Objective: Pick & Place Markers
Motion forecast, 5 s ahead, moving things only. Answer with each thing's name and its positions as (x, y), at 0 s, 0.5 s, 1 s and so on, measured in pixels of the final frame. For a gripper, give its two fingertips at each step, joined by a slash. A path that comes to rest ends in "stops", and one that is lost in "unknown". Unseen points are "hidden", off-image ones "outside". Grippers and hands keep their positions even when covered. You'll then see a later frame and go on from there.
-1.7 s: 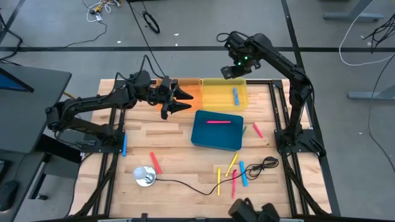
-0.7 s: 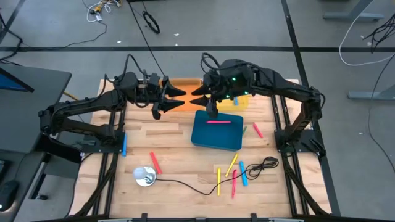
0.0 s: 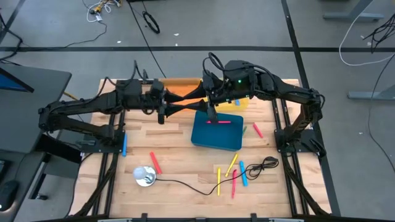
robot's left gripper: (185, 99)/(186, 106) (169, 104)/(170, 113) (156, 109)/(154, 119) (150, 119)/(144, 128) (147, 129)/(138, 136) (150, 140)/(142, 145) (154, 150)/(145, 154) (155, 155)/(147, 159) (158, 161)/(150, 164) (158, 162)/(151, 164) (157, 162)/(155, 163)

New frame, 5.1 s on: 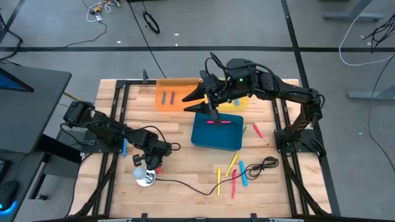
thick red marker: (156, 163) (160, 155) (166, 141) (176, 121) (177, 99) (175, 77) (175, 72) (177, 75) (181, 79) (182, 80) (182, 76)
robot's left gripper: (157, 162)/(155, 163) (162, 154)/(160, 155) (168, 140)/(167, 141) (178, 119)/(176, 120) (178, 96)/(177, 98) (176, 75)/(175, 76) (175, 65)/(175, 67) (180, 76)/(179, 77) (182, 77)/(182, 78) (183, 77)/(183, 78) (184, 76)/(183, 81)
robot's right gripper: (184, 110)/(183, 102) (184, 107)/(183, 100) (184, 107)/(183, 99) (184, 103)/(183, 96) (187, 85)/(187, 80) (188, 85)/(188, 81) (187, 85)/(188, 79) (186, 82)/(188, 77) (183, 88)/(183, 85) stops

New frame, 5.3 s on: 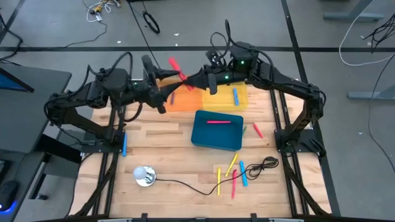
thick red marker: (181, 73) (190, 61) (208, 53) (238, 33) (242, 25) (238, 36) (235, 47) (232, 61) (230, 67) (228, 84) (230, 93)
robot's right gripper: (183, 81)/(183, 80) (192, 70)/(192, 68) (207, 60)/(209, 58) (235, 41)/(238, 40) (239, 33)/(242, 32) (232, 46)/(234, 46) (233, 57)/(235, 57) (231, 68)/(233, 68) (229, 74)/(231, 74) (226, 92)/(228, 92) (228, 100)/(230, 99)

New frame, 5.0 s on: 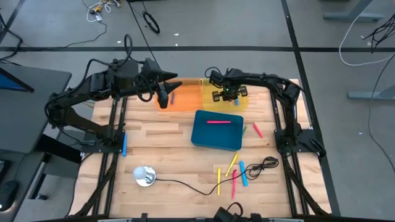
robot's left gripper: (178, 76)/(182, 82) (178, 76)/(182, 82) (178, 76)/(182, 82) (178, 76)/(182, 82) (178, 76)/(182, 82) (178, 76)/(182, 82) (178, 86)/(181, 93) (162, 96)/(168, 99) (145, 112)/(153, 112) (139, 134)/(145, 133) (126, 148)/(135, 147)
robot's right gripper: (228, 100)/(230, 99) (226, 100)/(233, 98) (221, 90)/(230, 88) (209, 84)/(216, 80) (198, 80)/(199, 75) (197, 98)/(194, 87) (197, 100)/(194, 89) (197, 101)/(194, 90) stops

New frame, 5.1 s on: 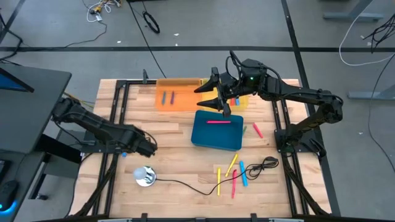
thick blue marker: (125, 144) (125, 144) (125, 144) (125, 144) (125, 144) (126, 144) (129, 143) (138, 141) (149, 138) (163, 127) (176, 118)
robot's left gripper: (124, 149)/(134, 148) (120, 155)/(130, 153) (119, 155)/(129, 154) (121, 153)/(128, 153) (121, 152)/(127, 151) (122, 151)/(125, 151) (124, 151)/(126, 151) (134, 149)/(136, 149) (145, 146)/(147, 146) (159, 136)/(160, 137) (170, 124)/(171, 125)

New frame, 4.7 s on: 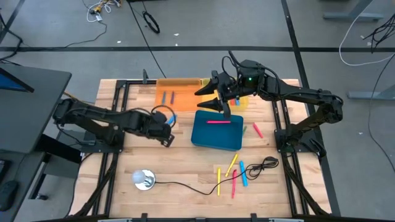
thick blue marker: (168, 123) (180, 115) (186, 112) (189, 113) (189, 119) (187, 121) (189, 126) (190, 128) (190, 128) (191, 128) (195, 128)
robot's left gripper: (162, 132)/(164, 133) (173, 121)/(174, 122) (180, 120)/(180, 121) (181, 120)/(181, 122) (179, 126)/(179, 127) (177, 128)/(178, 129) (181, 133)/(181, 133) (181, 134)/(181, 134) (181, 134)/(181, 134) (181, 134)/(182, 134) (185, 124)/(187, 126)
robot's right gripper: (197, 105)/(195, 95) (198, 105)/(196, 97) (199, 105)/(198, 97) (208, 100)/(208, 90) (201, 114)/(200, 104) (199, 119)/(197, 106) (199, 128)/(195, 116) (198, 129)/(194, 118) (198, 128)/(195, 121) (197, 125)/(196, 123) (201, 126)/(200, 124)

